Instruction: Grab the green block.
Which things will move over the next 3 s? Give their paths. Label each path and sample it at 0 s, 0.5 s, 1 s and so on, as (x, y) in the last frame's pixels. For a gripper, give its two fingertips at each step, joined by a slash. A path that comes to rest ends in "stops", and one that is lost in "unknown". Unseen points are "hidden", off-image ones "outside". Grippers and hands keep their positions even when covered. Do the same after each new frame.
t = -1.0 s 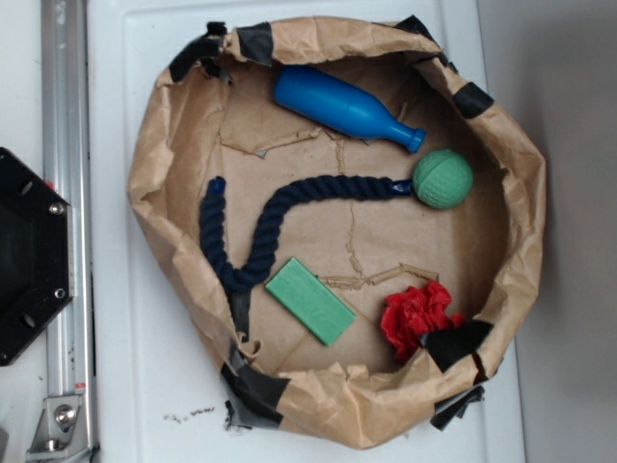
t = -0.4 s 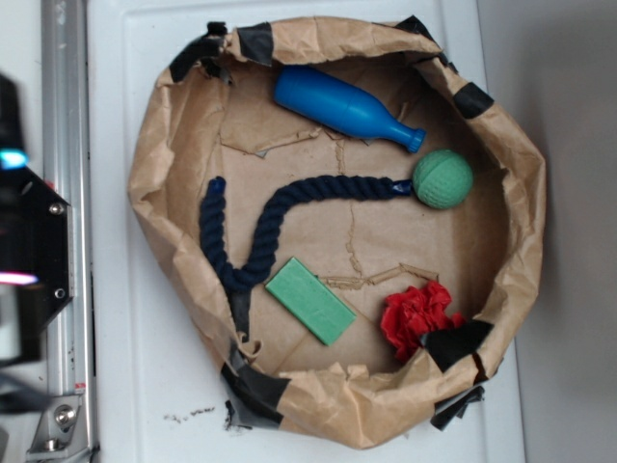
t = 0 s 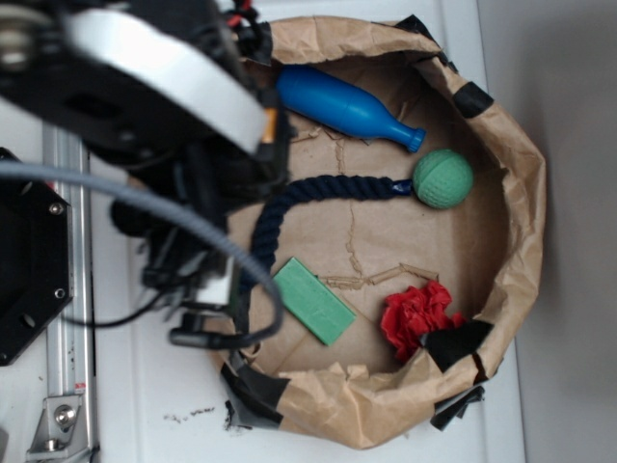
black robot gripper: (178, 159)/(270, 183) (256, 167)/(341, 187) (275, 230)/(357, 247) (272, 279)/(342, 295) (280, 287)/(326, 301) (290, 223)/(340, 235) (301, 159)/(355, 169)

